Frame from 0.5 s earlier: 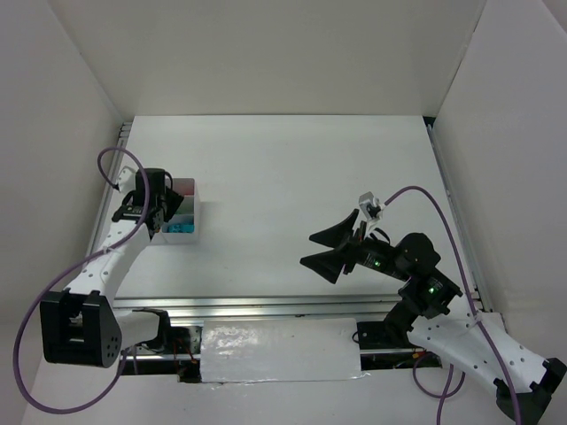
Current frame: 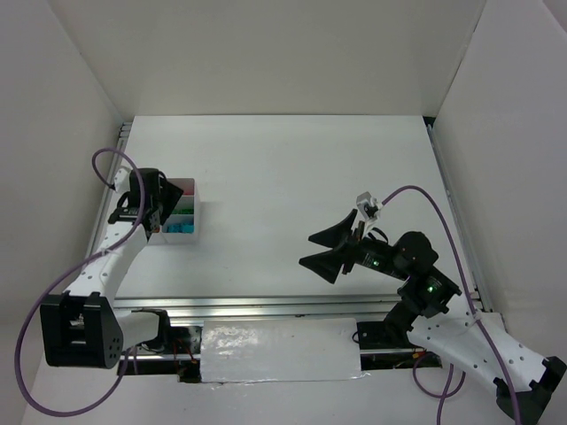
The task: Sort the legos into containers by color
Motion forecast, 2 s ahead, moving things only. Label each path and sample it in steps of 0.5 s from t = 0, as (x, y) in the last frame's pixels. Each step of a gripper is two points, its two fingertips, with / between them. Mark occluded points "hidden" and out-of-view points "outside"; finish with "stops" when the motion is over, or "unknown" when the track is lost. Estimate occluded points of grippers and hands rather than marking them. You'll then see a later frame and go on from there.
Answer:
robot's left gripper: (168, 208)/(179, 190) (138, 187)/(162, 171) (105, 231)/(139, 217) (82, 264)/(116, 243) (69, 276)/(100, 249)
robot's right gripper: (299, 258)/(309, 237) (332, 209)/(358, 204) (394, 216)/(424, 217) (436, 246)/(462, 246) (432, 248)/(458, 249)

